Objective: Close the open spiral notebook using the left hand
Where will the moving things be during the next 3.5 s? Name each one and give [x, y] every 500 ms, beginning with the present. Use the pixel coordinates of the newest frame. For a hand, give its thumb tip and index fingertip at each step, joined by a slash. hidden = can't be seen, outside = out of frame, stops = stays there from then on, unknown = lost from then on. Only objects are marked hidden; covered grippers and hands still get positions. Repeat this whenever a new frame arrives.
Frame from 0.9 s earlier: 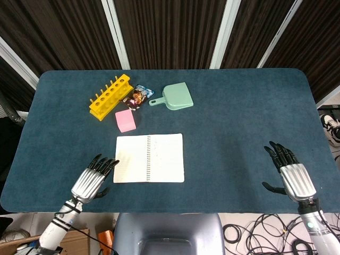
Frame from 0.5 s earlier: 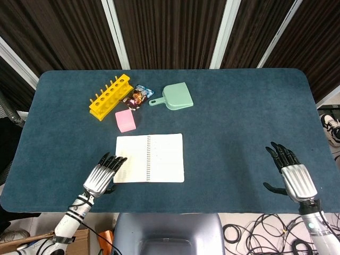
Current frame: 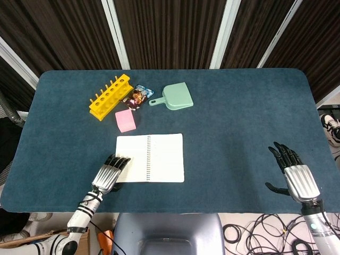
spiral notebook: [150, 158] [151, 157] [152, 155] [157, 155] [169, 159] stops
pink cube: [125, 121] [126, 120] [126, 120] [125, 124] [127, 129] stops
left robot hand: [121, 184]/[131, 158] [122, 177]/[130, 155] [126, 172]/[134, 155] [137, 171]/[145, 159] [158, 173]/[170, 157] [168, 173]/[178, 150] [159, 169]/[165, 147] [69, 167]/[61, 140]
right robot hand: [266, 183]/[268, 147] [267, 183]/[271, 147] [268, 183]/[273, 147] [270, 183]/[275, 147] [270, 184]/[276, 147] [270, 184]/[275, 147] [272, 183]/[277, 146] [275, 182]/[280, 146]

